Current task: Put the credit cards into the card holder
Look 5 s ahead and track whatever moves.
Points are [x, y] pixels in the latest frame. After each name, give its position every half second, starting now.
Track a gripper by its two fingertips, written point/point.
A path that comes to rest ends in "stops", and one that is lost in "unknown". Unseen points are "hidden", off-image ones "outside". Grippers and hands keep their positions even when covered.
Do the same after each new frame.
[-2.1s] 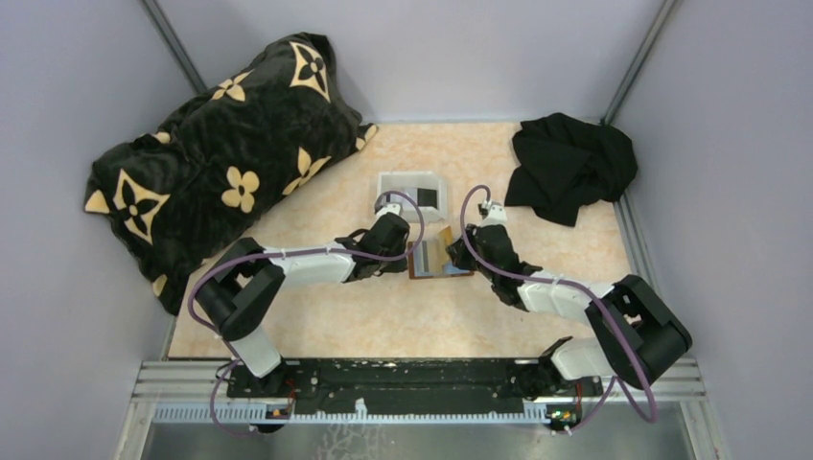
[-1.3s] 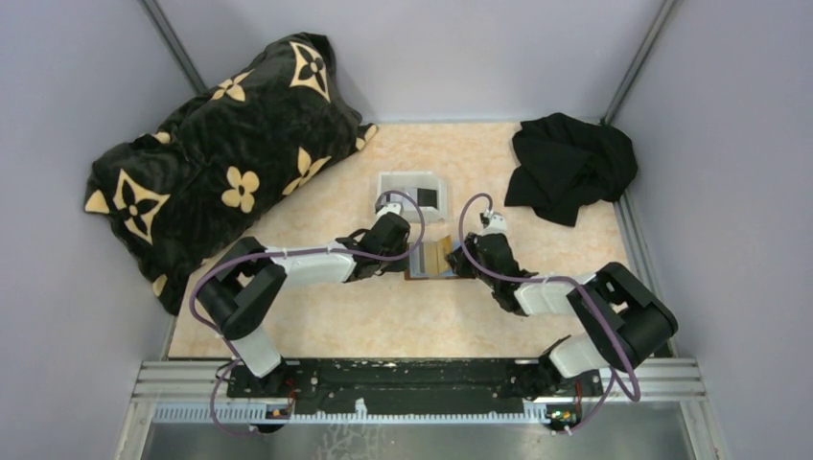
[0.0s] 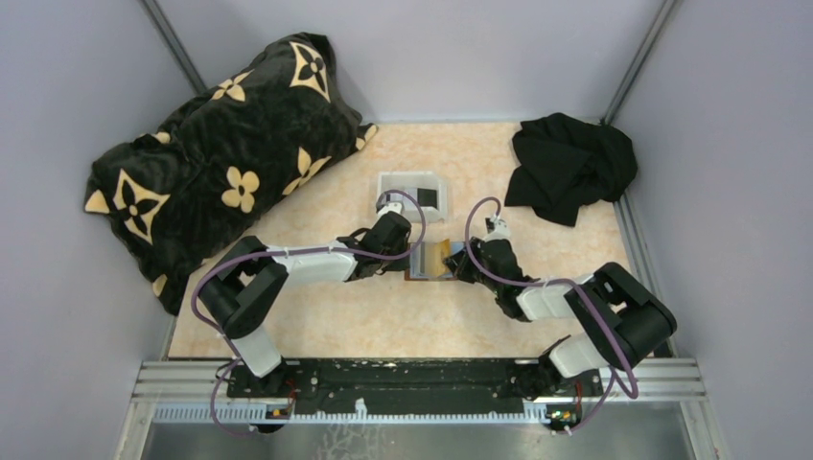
gold credit card: [441, 257] [442, 259] [443, 260] [442, 259] [439, 257] [437, 255] [442, 255] [451, 254] [454, 251] [456, 248] [448, 249]
robot's left gripper: [404, 261]/[409, 261] [405, 261]/[409, 261] [405, 261]/[409, 261] [406, 261]/[410, 261] [407, 262]/[411, 262] [408, 263]/[412, 263] [411, 263]/[415, 263] [412, 264]/[416, 264] [409, 264]/[413, 264] [406, 247]/[412, 247] [428, 259]/[437, 260]

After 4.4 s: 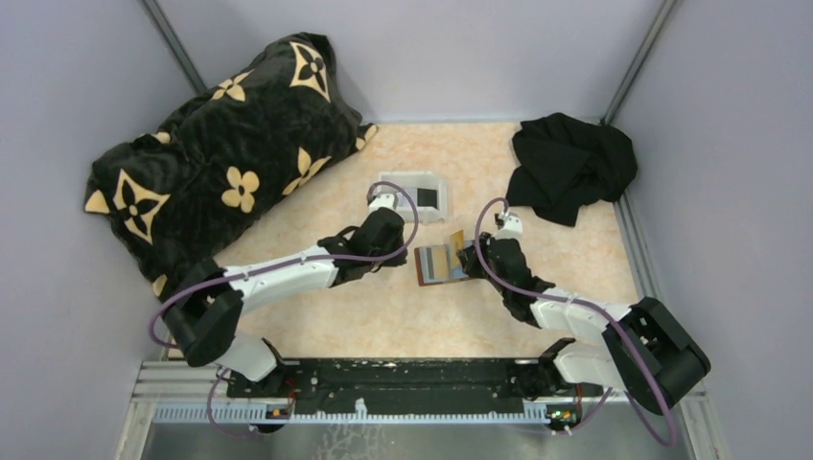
robot's left gripper: [401, 251]/[407, 251] [429, 259]/[438, 260] [426, 253]/[433, 253] [420, 263]/[426, 262] [420, 271]/[426, 269] stops
robot's right gripper: [459, 251]/[459, 251] [451, 250]/[452, 250] [445, 254]/[446, 254] [459, 266]/[459, 266] [460, 264]/[460, 264] [459, 263]/[459, 263] [456, 263]/[456, 263] [454, 261]/[454, 261] [451, 261]/[451, 261] stops

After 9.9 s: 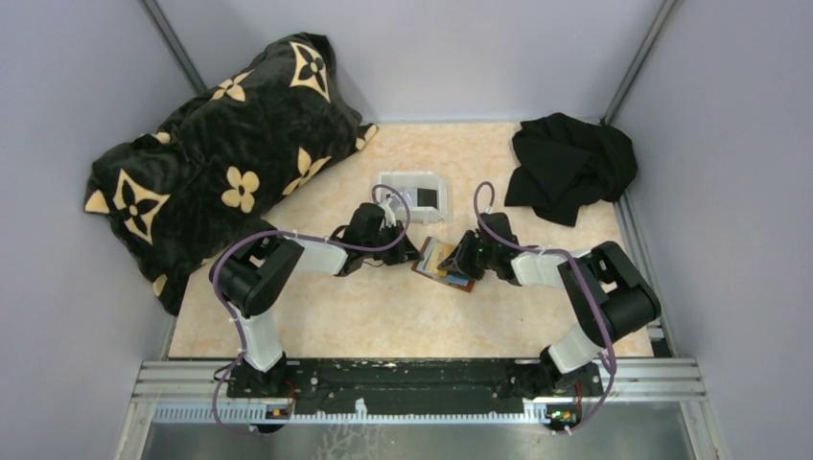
robot's right gripper: [439, 267]/[443, 270] [441, 267]/[451, 271] [447, 269]/[458, 272] [447, 265]/[457, 268] [442, 264]/[451, 266] [441, 264]/[450, 266] [441, 264]/[453, 266] [444, 260]/[456, 262] [467, 271]/[480, 273] [477, 285]/[494, 290] [474, 281]/[491, 288]

